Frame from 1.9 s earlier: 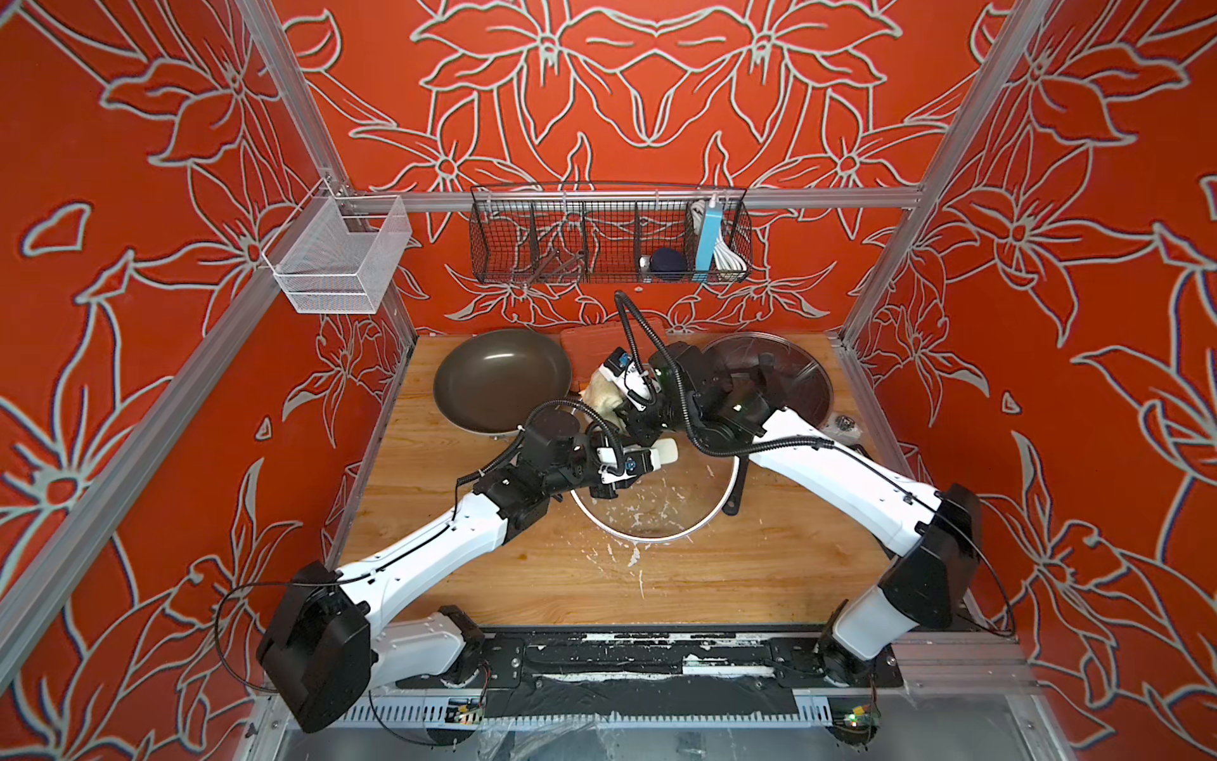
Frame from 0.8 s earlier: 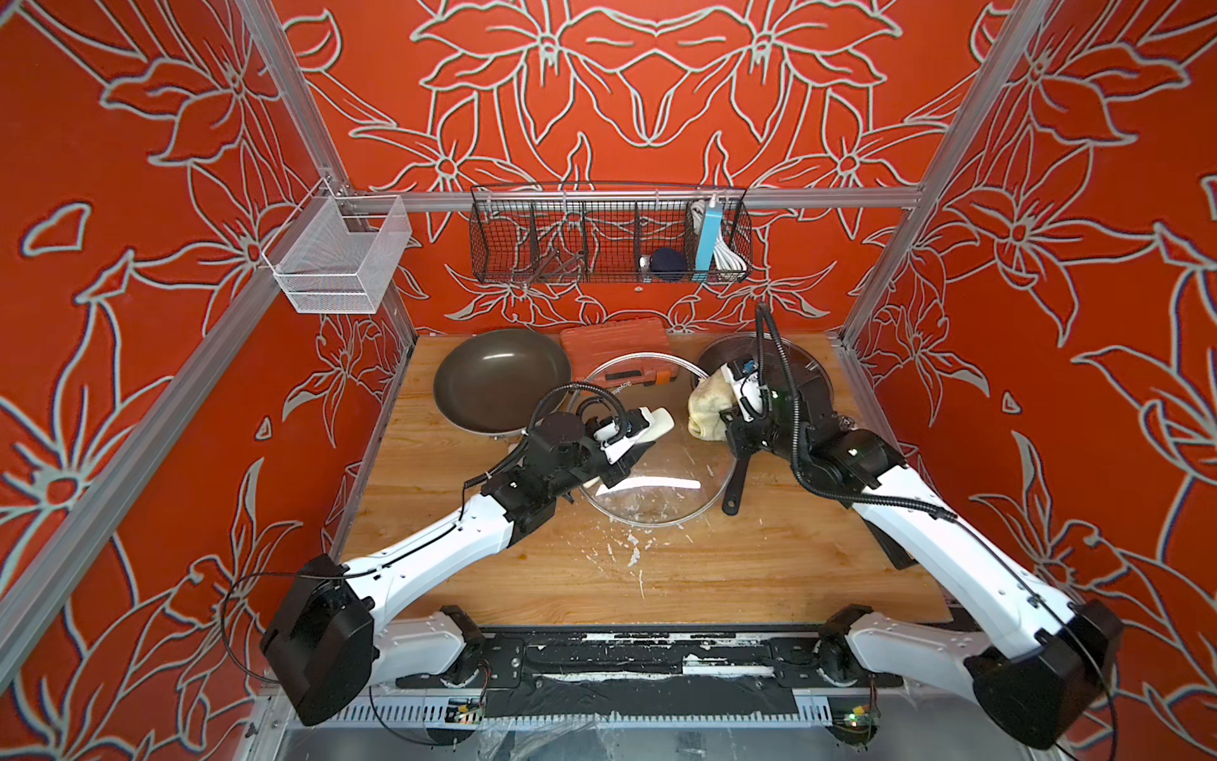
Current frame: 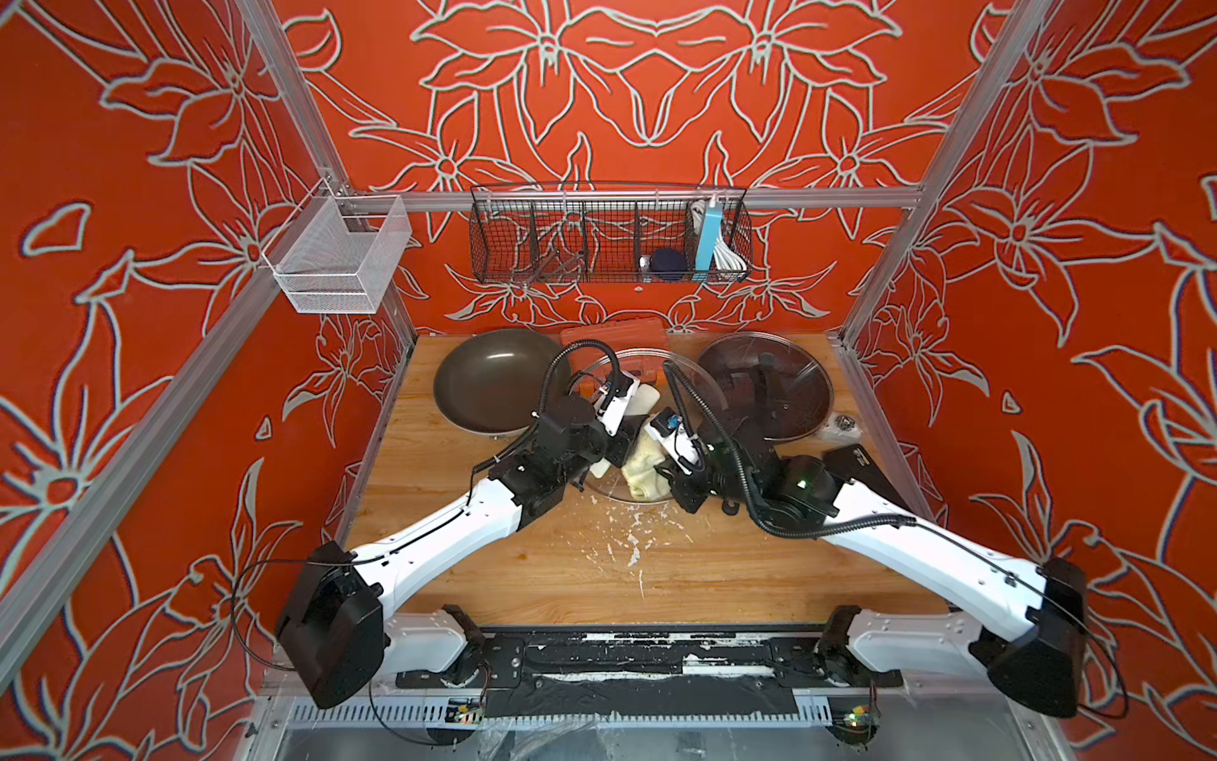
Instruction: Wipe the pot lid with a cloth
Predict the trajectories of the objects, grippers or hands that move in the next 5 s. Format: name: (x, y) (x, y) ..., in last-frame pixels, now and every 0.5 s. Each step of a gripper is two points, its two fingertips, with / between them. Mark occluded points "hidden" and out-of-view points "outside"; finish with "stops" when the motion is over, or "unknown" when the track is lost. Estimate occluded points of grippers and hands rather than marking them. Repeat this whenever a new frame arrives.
glass lid with cream handle: (646, 424) (645, 424) (661, 437) (666, 445) (667, 447) (646, 441) (602, 419) (556, 397) (523, 386) (509, 380) (504, 379)
pale yellow cloth: (646, 464) (689, 434) (702, 394) (651, 385) (666, 373) (709, 377) (691, 403) (655, 420) (643, 421) stops
left gripper: (627, 401)/(641, 419) (627, 400)/(641, 419) (641, 416)/(651, 440) (644, 425)/(654, 449) (646, 428)/(654, 451) (634, 419)/(644, 439) (594, 400)/(606, 414) (545, 385)/(561, 390) (511, 380)/(530, 381) (499, 379)/(517, 379) (495, 380)/(512, 380)
right gripper: (654, 470)/(658, 462) (696, 443)/(698, 435) (710, 403)/(712, 396) (658, 399)/(661, 391) (673, 384)/(675, 377) (716, 389)/(718, 382) (697, 416)/(700, 408) (661, 434)/(664, 426) (648, 435)/(651, 427) stops

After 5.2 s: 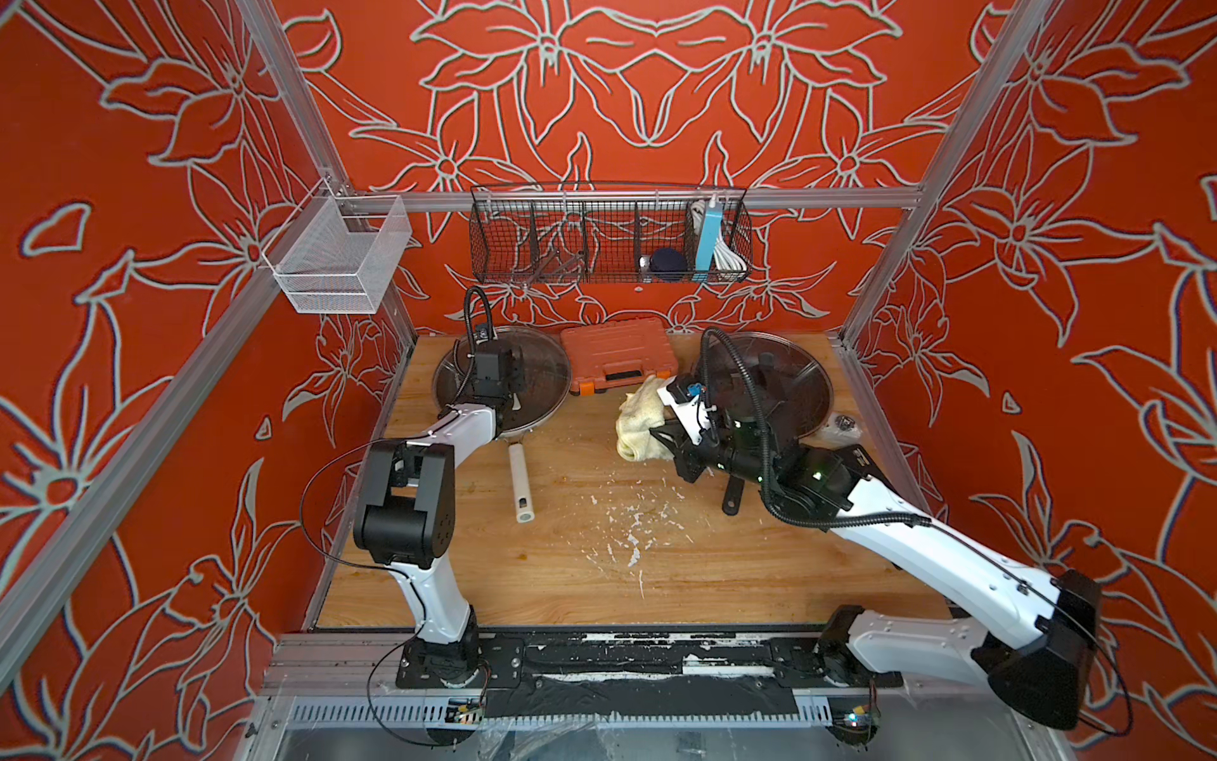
pale yellow cloth: (643, 419) (643, 419) (646, 415) (646, 426) (643, 464) stops
left gripper: (494, 380)/(512, 380) (489, 382)/(517, 382) (493, 354)/(527, 352) (513, 386)/(546, 380) (526, 427)/(557, 423) (544, 449)/(573, 443) (591, 473)/(619, 469) (633, 476)/(666, 470) stops
right gripper: (648, 432)/(652, 424) (648, 432)/(652, 424) (650, 428)/(654, 420) (654, 434)/(658, 426) (638, 467)/(645, 461) (632, 457)/(649, 473) (697, 396)/(719, 405) (763, 358)/(785, 361) (759, 360)/(784, 361) (751, 367)/(776, 369) (751, 374)/(771, 376)

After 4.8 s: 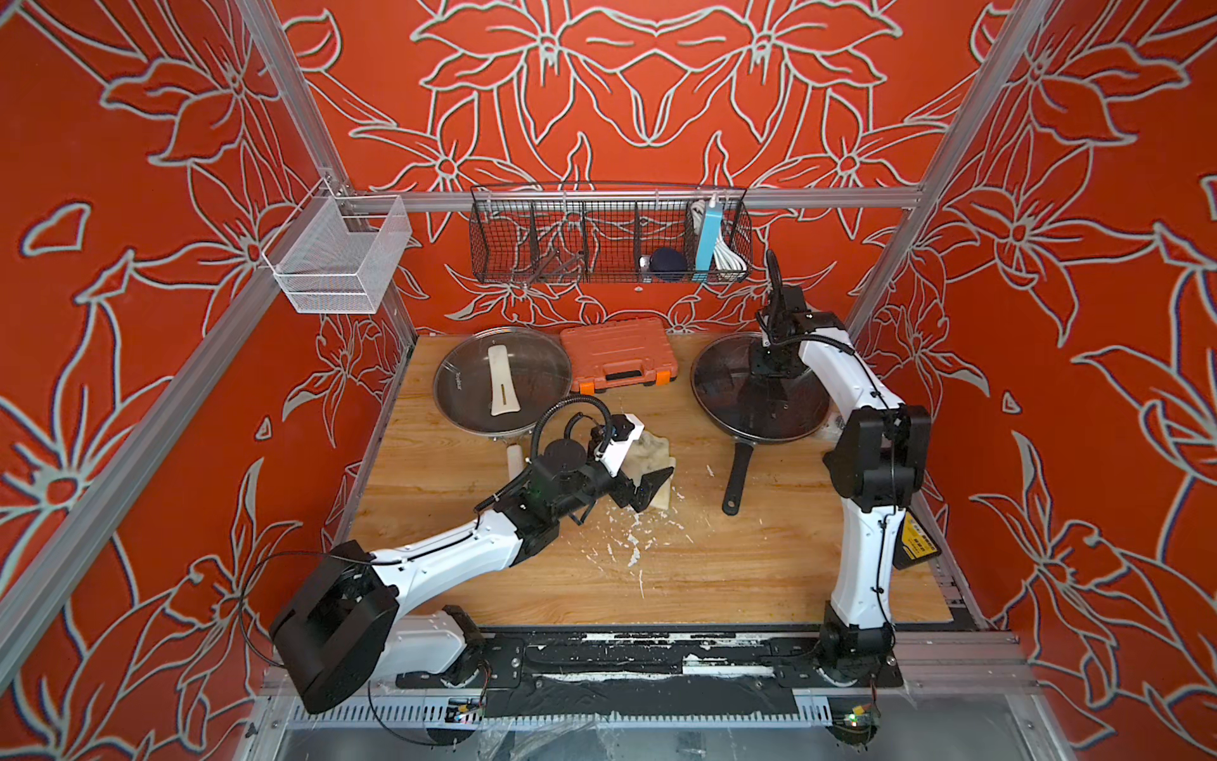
glass lid with black handle: (761, 384) (761, 384) (764, 384) (767, 384) (771, 387) (778, 398) (784, 408) (784, 412) (784, 417) (769, 419) (738, 409)
pale yellow cloth: (639, 470) (639, 470) (639, 470) (639, 470) (639, 470) (639, 472) (639, 474) (639, 474) (639, 471) (635, 457) (637, 423)
left gripper: (639, 478)/(673, 468) (639, 478)/(673, 470) (638, 476)/(672, 469) (638, 475)/(670, 467) (637, 472)/(669, 465) (638, 461)/(666, 460) (638, 457)/(664, 461) (635, 470)/(662, 476) (636, 473)/(656, 477) (634, 462)/(642, 465) (630, 429)/(635, 435)
right gripper: (749, 373)/(772, 375) (755, 375)/(768, 377) (759, 374)/(772, 376) (763, 373)/(776, 375) (769, 376)/(782, 378) (782, 393)/(794, 396) (793, 408)/(805, 412) (794, 413)/(805, 417) (793, 417)/(804, 421) (784, 419)/(794, 423) (762, 406)/(769, 414)

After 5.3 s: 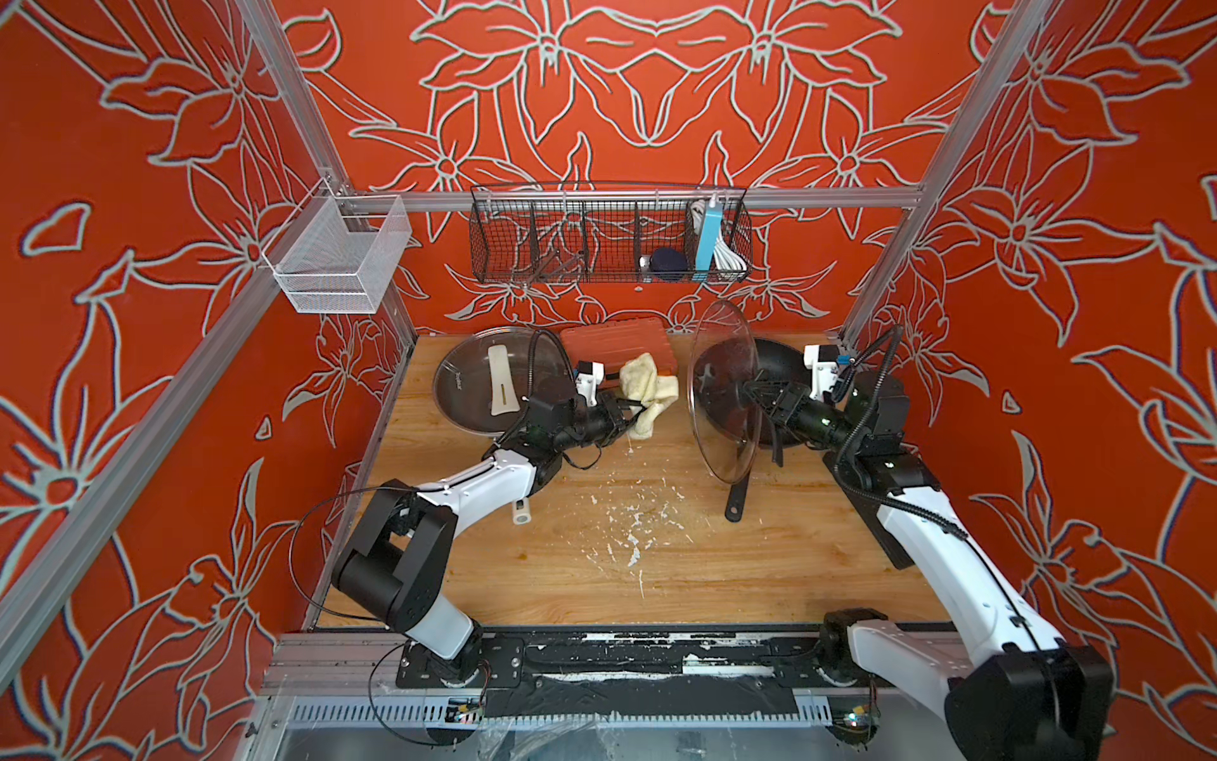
glass lid with black handle: (724, 392) (711, 369) (706, 368) (700, 373) stops
pale yellow cloth: (648, 394) (662, 363) (693, 353) (684, 341) (686, 342) (700, 352) (687, 346) (673, 346) (685, 352) (697, 392) (689, 412)
left gripper: (639, 401)/(643, 407) (652, 375)/(654, 382) (684, 363)/(685, 371) (680, 348)/(680, 356) (681, 351)/(681, 358) (693, 364)/(693, 371) (684, 355)/(684, 362) (673, 352)/(673, 360) (684, 360)/(684, 368) (690, 403)/(690, 410) (686, 421)/(686, 429)
right gripper: (749, 388)/(753, 398) (738, 371)/(738, 380) (734, 371)/(734, 381) stops

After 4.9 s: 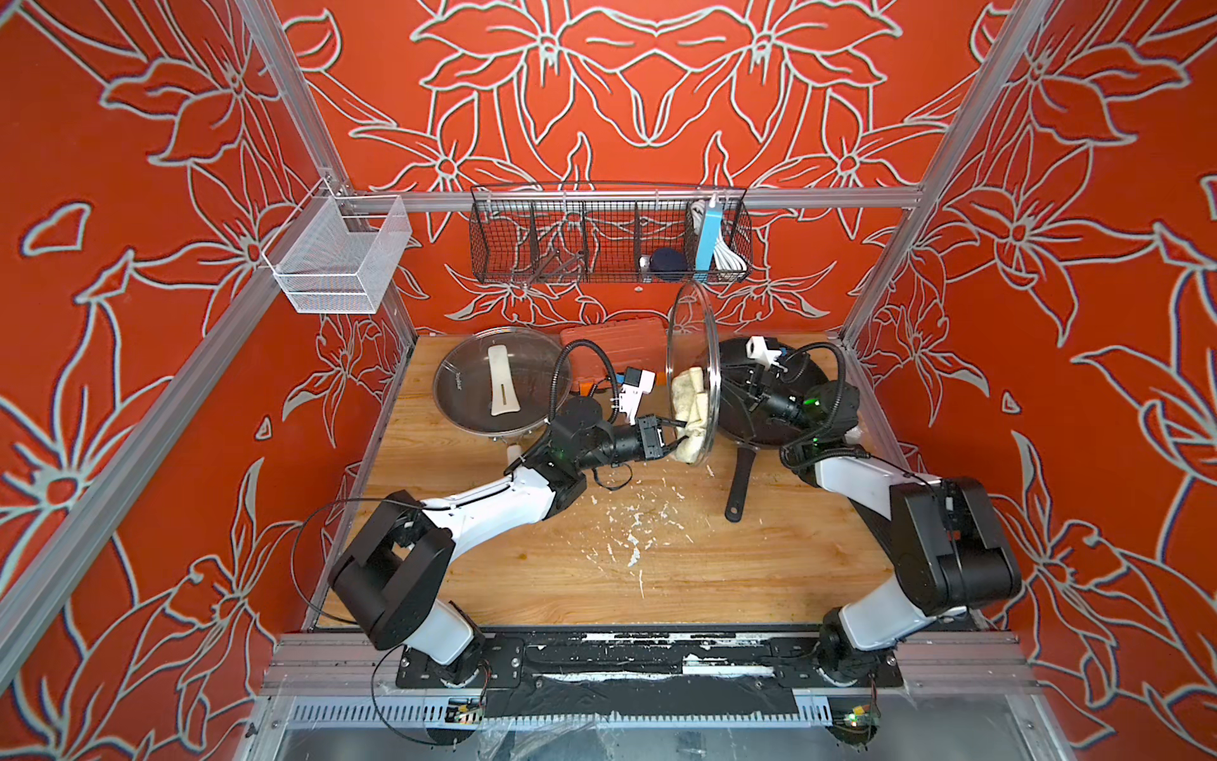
pale yellow cloth: (690, 413) (688, 408) (693, 401) (678, 400) (674, 357) (676, 336) (692, 362) (689, 381) (677, 383) (677, 360) (688, 339)
left gripper: (687, 422)/(687, 430) (685, 416)/(685, 423) (688, 410)/(688, 418) (676, 407)/(676, 415) (672, 363)/(672, 370) (673, 345)/(673, 352) (687, 374)/(687, 382) (686, 390)/(686, 398) (676, 389)/(676, 397) (676, 367)/(676, 375) (687, 348)/(687, 356)

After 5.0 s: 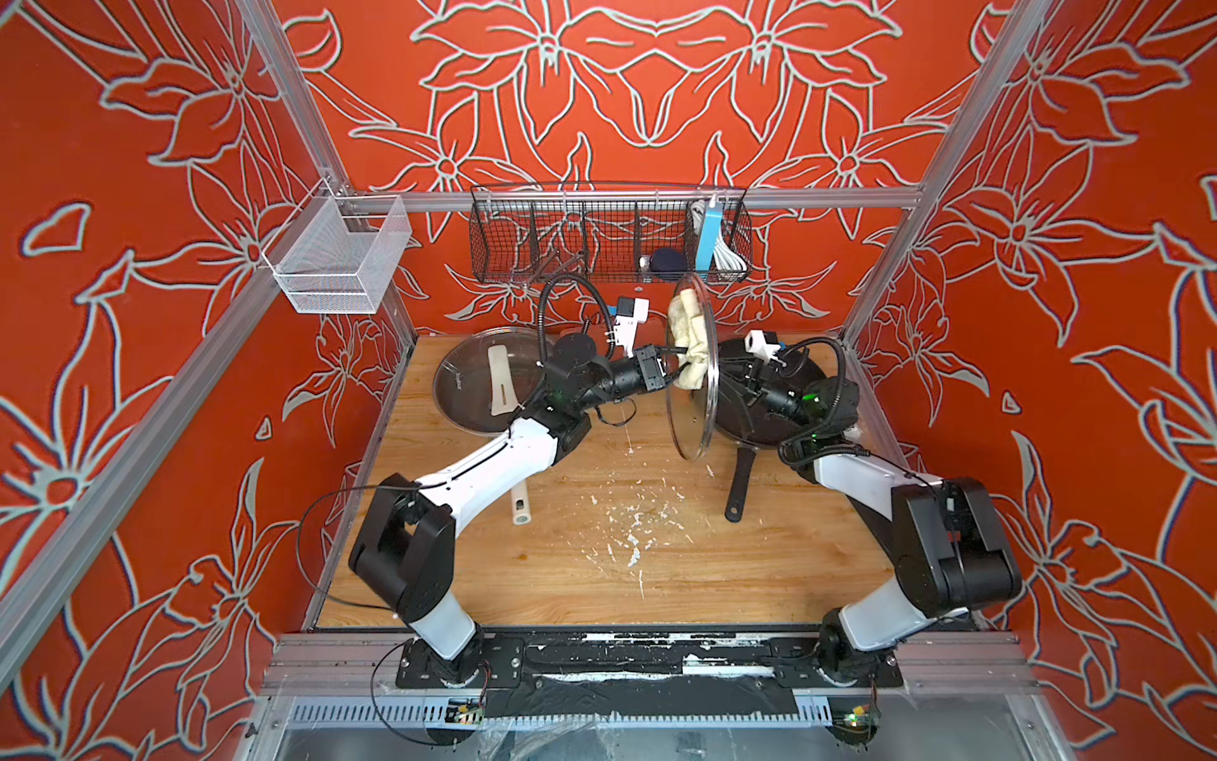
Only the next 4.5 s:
glass lid with black handle: (692, 365) (692, 365) (692, 365) (692, 365) (693, 380) (703, 412) (715, 428) (725, 423) stops
pale yellow cloth: (688, 339) (690, 394) (677, 403) (653, 399) (622, 398) (601, 394) (625, 395) (656, 404) (679, 418) (674, 410)
left gripper: (687, 348)/(687, 356) (685, 405)/(685, 413) (675, 409)/(675, 417) (651, 409)/(651, 417) (619, 411)/(622, 419) (600, 410)/(603, 419) (619, 409)/(621, 418) (647, 412)/(649, 422) (670, 423)/(672, 433) (664, 417)/(666, 427)
right gripper: (724, 369)/(724, 379) (724, 369)/(724, 379) (724, 369)/(724, 379) (724, 369)/(724, 379) (723, 380)/(723, 389) (722, 403)/(724, 412) (720, 418)/(727, 426) stops

